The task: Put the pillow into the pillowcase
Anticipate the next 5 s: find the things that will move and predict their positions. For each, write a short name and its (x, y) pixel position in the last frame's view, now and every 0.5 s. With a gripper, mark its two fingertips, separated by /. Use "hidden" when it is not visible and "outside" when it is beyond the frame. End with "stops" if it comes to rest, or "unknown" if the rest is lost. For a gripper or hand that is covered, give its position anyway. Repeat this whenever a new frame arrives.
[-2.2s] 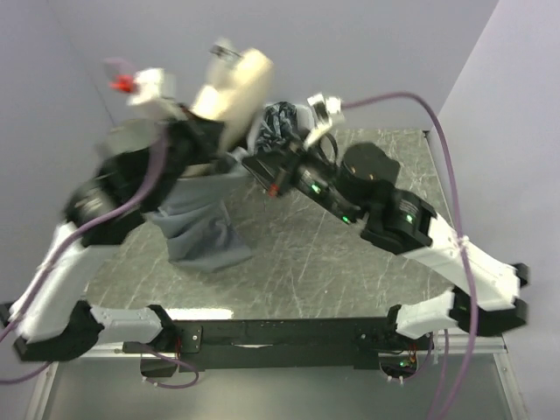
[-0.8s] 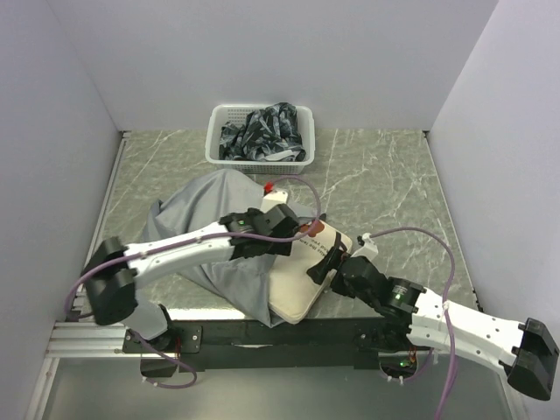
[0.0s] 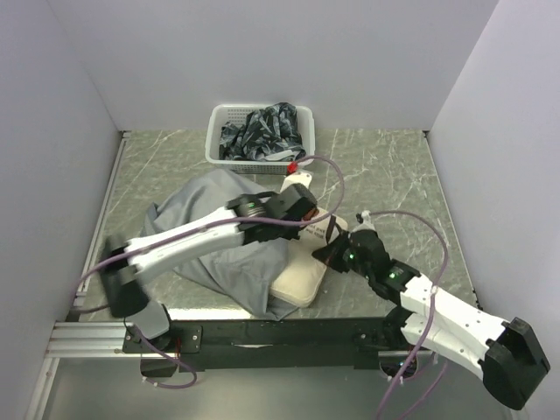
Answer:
cream pillow: (255, 238) (240, 240) hidden (249, 219) (244, 226) (240, 231) (240, 232) (240, 232) (238, 232) (229, 228) (226, 226)
grey pillowcase: (226, 240) (220, 248) (239, 232) (240, 227) (230, 234) (225, 239) (225, 241) (225, 241) (224, 240) (214, 233) (213, 233)
robot's left gripper: (292, 227)/(292, 227) (302, 243)/(302, 243) (335, 206)/(335, 206) (317, 247)/(317, 247) (306, 263)/(306, 263) (305, 239)/(305, 239) (308, 280)/(308, 280) (296, 239)/(323, 253) (291, 241)/(315, 257) (281, 225)/(281, 225) (275, 227)/(275, 227)
robot's right gripper: (314, 254)/(314, 254) (297, 244)/(297, 244) (305, 213)/(305, 213) (308, 227)/(308, 227) (304, 241)/(309, 243) (324, 223)/(341, 232) (331, 230)/(344, 240) (331, 229)/(344, 238) (344, 223)/(359, 238) (318, 234)/(335, 244) (308, 222)/(308, 222)

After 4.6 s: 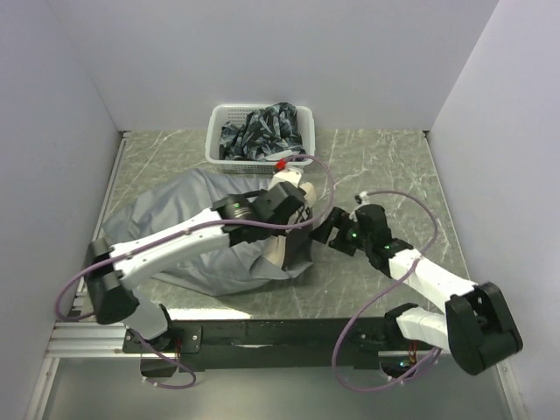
cream pillow: (227, 228) (226, 226) (224, 222) (223, 219) (223, 219) (216, 219) (215, 220) stops
robot's left gripper: (279, 221)/(279, 221) (273, 228)/(273, 228) (263, 230)/(263, 230) (262, 230)/(262, 230) (265, 233)/(265, 233) (263, 231)/(263, 231) (262, 232)/(262, 232) (264, 238)/(264, 238) (264, 242)/(264, 242) stops
robot's right gripper: (311, 234)/(328, 242) (311, 216)/(311, 216) (343, 217)/(343, 217) (330, 229)/(339, 231) (294, 250)/(302, 251) (286, 243)/(300, 245) (294, 243)/(294, 243) (311, 251)/(311, 251) (323, 241)/(323, 241) (300, 246)/(312, 246) (294, 251)/(298, 251)

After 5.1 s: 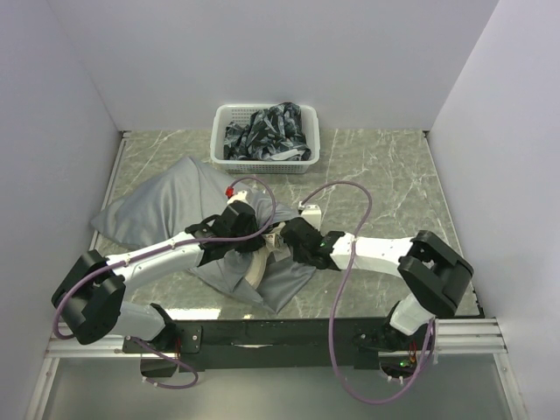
grey pillowcase: (209, 232) (212, 232) (215, 232) (218, 234) (219, 234) (219, 234) (219, 233) (217, 231) (218, 228) (222, 225) (218, 228)
robot's left gripper: (263, 243)/(263, 243) (264, 244)/(264, 244) (276, 243)/(276, 243) (262, 240)/(281, 240) (250, 268)/(276, 276) (259, 267)/(259, 267) (260, 265)/(260, 265) (264, 262)/(264, 262) (271, 257)/(271, 257) (284, 251)/(284, 251) (269, 258)/(294, 260)
robot's right gripper: (301, 251)/(301, 251) (326, 234)/(326, 234) (323, 235)/(323, 235) (320, 249)/(331, 250) (297, 262)/(312, 261) (282, 267)/(296, 266) (283, 268)/(299, 268) (303, 271)/(303, 271) (303, 271)/(303, 271) (291, 261)/(291, 261) (283, 248)/(283, 248)

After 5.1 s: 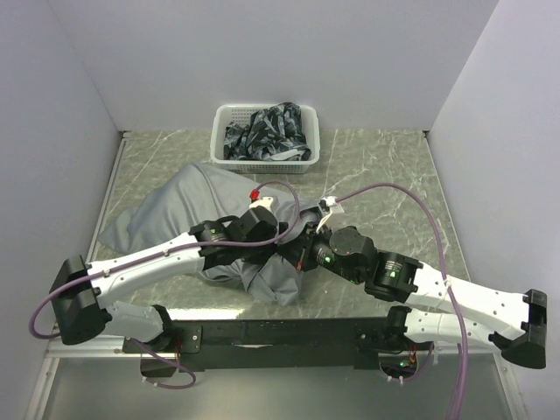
grey pillowcase: (216, 229) (217, 231) (217, 235) (218, 237) (219, 240) (221, 244) stops
robot's left gripper: (266, 257)/(290, 259) (249, 261)/(277, 264) (262, 246)/(287, 250) (268, 252)/(270, 252) (276, 220)/(276, 220) (281, 221)/(281, 221) (285, 228)/(285, 228) (280, 226)/(280, 226) (281, 229)/(281, 229) (280, 233)/(280, 233) (275, 251)/(281, 252)
robot's right gripper: (279, 248)/(279, 248) (284, 262)/(284, 262) (301, 280)/(301, 280) (304, 277)/(304, 277) (275, 251)/(275, 251) (242, 251)/(258, 249) (273, 254)/(294, 251) (303, 262)/(322, 264) (305, 264)/(306, 264) (280, 241)/(281, 241) (301, 249)/(320, 252)

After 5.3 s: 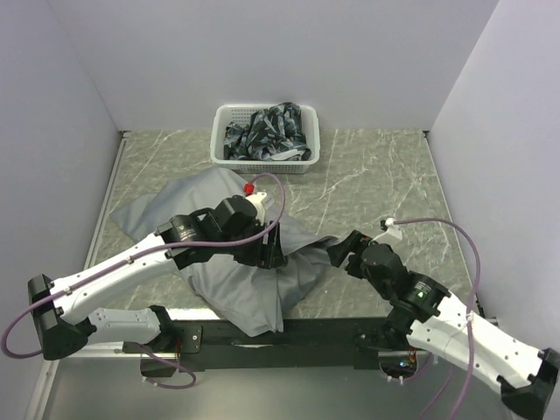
grey pillowcase: (226, 245) (226, 245) (226, 245) (226, 243) (226, 239) (218, 213) (205, 181) (191, 148) (200, 156) (295, 219) (306, 272)
robot's left gripper: (264, 259)/(285, 264) (245, 292)/(268, 302) (254, 311)/(275, 326) (265, 312)/(282, 326) (264, 308)/(264, 308) (204, 197)/(204, 197) (144, 123)/(144, 123) (57, 45)/(57, 45) (128, 55)/(128, 55) (413, 238)/(413, 238) (311, 215)/(311, 215)
robot's right gripper: (329, 249)/(348, 257) (330, 244)/(343, 249) (325, 242)/(338, 247) (324, 241)/(337, 246) (328, 235)/(328, 235) (355, 156)/(355, 156) (393, 54)/(393, 54) (342, 12)/(342, 12) (314, 38)/(314, 38) (389, 102)/(389, 102) (377, 177)/(377, 177)

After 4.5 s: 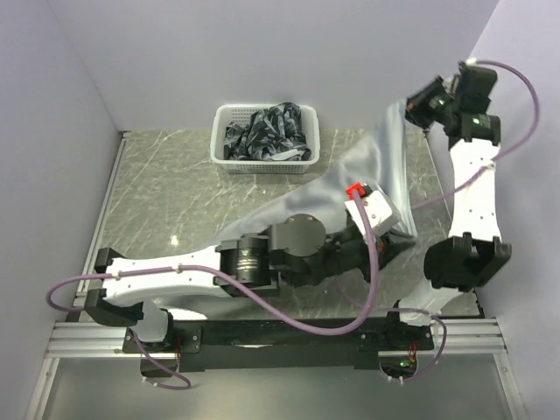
grey pillowcase: (302, 223) (306, 275) (248, 250) (220, 231) (253, 234) (270, 236) (262, 239) stops
robot's left gripper: (416, 242)/(416, 242) (298, 208)/(298, 208) (211, 143)/(211, 143) (330, 228)/(330, 228) (360, 276)/(374, 284) (268, 204)/(286, 196) (251, 238)/(253, 237) (253, 245)/(259, 245) (304, 266)/(320, 273) (356, 285)/(370, 294) (351, 285)/(362, 291)
robot's right gripper: (393, 106)/(393, 106) (370, 179)/(370, 179) (298, 153)/(298, 153) (354, 156)/(354, 156) (380, 156)/(401, 172) (320, 217)/(342, 226) (298, 232)/(315, 234) (348, 229)/(366, 238) (353, 221)/(366, 233) (367, 218)/(379, 231) (366, 212)/(378, 225)

